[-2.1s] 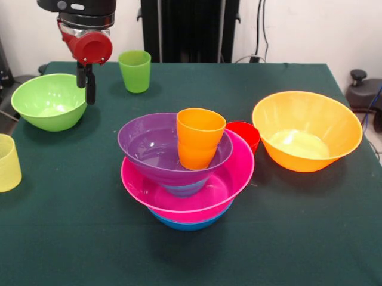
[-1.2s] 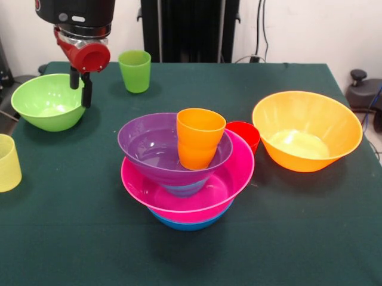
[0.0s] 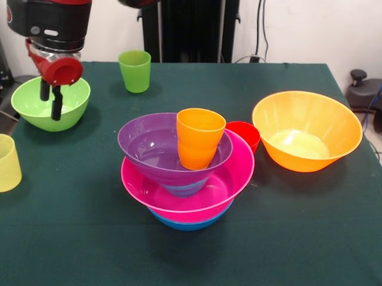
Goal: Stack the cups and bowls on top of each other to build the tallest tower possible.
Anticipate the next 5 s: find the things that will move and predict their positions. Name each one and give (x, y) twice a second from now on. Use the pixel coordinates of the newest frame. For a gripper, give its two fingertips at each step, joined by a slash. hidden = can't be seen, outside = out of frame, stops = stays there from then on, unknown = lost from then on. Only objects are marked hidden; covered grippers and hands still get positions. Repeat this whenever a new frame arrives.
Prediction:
robot gripper: (56, 119)/(44, 99) (41, 128)/(30, 107) (40, 134)/(29, 114) (44, 139)/(33, 118) (46, 140)/(35, 120) (43, 138)/(31, 117) (40, 136)/(28, 115) (40, 136)/(29, 116) (41, 134)/(29, 113) (41, 132)/(29, 111) (41, 131)/(30, 110)

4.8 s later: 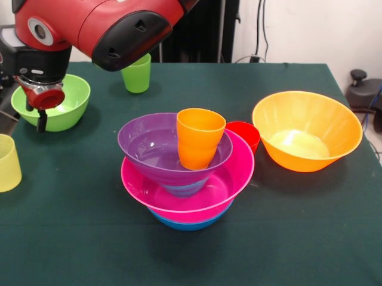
robot gripper: (41, 131)/(29, 110) (42, 131)/(30, 110) (43, 127)/(32, 106) (45, 127)/(34, 106) (50, 128)/(39, 108) (53, 130)/(43, 109) (57, 131)/(47, 110) (64, 134)/(53, 113) (72, 138)/(61, 117) stops

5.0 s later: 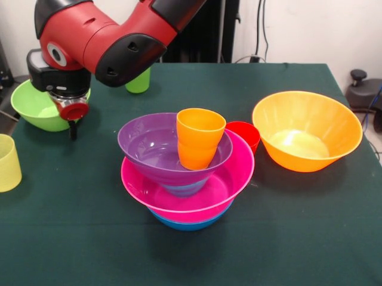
green bowl: (51, 102) (51, 102) (51, 102) (50, 101) (49, 99) (49, 99) (49, 99) (48, 95) (48, 94) (52, 93) (67, 93)
robot gripper: (73, 139)/(63, 117) (72, 138)/(61, 117) (71, 139)/(61, 117) (69, 138)/(60, 116) (65, 135)/(57, 114) (64, 132)/(55, 111) (66, 131)/(58, 110) (62, 121)/(58, 111) (60, 119)/(58, 111) (66, 116)/(63, 109) (77, 112)/(74, 105)

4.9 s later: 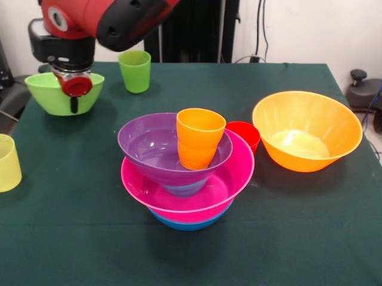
green bowl: (64, 92) (76, 93) (75, 79) (74, 63) (87, 57) (109, 58) (119, 49) (128, 52) (147, 65) (173, 64) (195, 76)
robot gripper: (74, 112)/(71, 105) (91, 113)/(87, 105) (88, 99)/(84, 91) (86, 82)/(83, 75) (93, 76)/(92, 69) (106, 75)/(107, 68) (111, 66)/(114, 59) (113, 67)/(118, 61) (128, 81)/(133, 74) (150, 82)/(155, 76) (171, 97)/(176, 89)

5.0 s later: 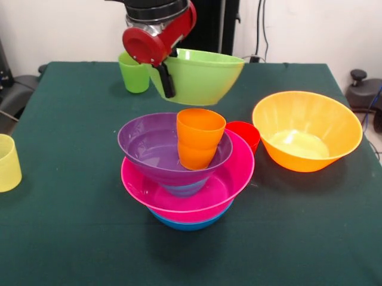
green bowl: (195, 76) (208, 88) (200, 91) (184, 92) (174, 93) (171, 94) (173, 94) (183, 90) (202, 74) (211, 62) (203, 56)
orange cup: (199, 138) (199, 138) (199, 140) (194, 142) (188, 144) (187, 144) (187, 145) (193, 143) (199, 138) stops
purple bowl: (175, 148) (175, 148) (174, 149) (170, 150) (164, 153) (162, 153) (162, 153) (167, 151) (171, 149) stops
robot gripper: (171, 97)/(176, 89) (181, 109)/(186, 102) (171, 113)/(176, 106) (155, 115)/(161, 108) (143, 116)/(150, 109) (141, 117)/(147, 109) (142, 117)/(148, 110) (150, 112)/(156, 105) (169, 98)/(175, 91) (179, 86)/(185, 80) (169, 79)/(175, 73)

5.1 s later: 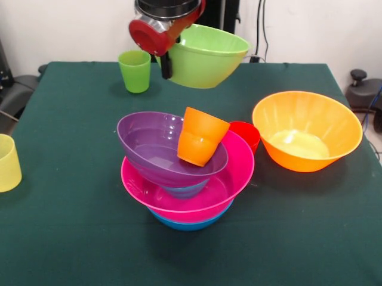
green bowl: (201, 55) (182, 55) (178, 74) (182, 91) (176, 95) (160, 98) (147, 116) (141, 129) (132, 124) (124, 117) (126, 115)
orange cup: (201, 136) (201, 136) (201, 136) (201, 136) (201, 136) (201, 136) (201, 136) (201, 132) (199, 127) stops
robot gripper: (167, 78)/(173, 71) (144, 77)/(151, 71) (140, 97)/(146, 89) (146, 115)/(153, 106) (140, 120)/(147, 111) (123, 121)/(130, 112) (107, 137)/(116, 127) (99, 149)/(107, 140) (89, 142)/(97, 133) (83, 135)/(91, 126) (86, 133)/(94, 125)

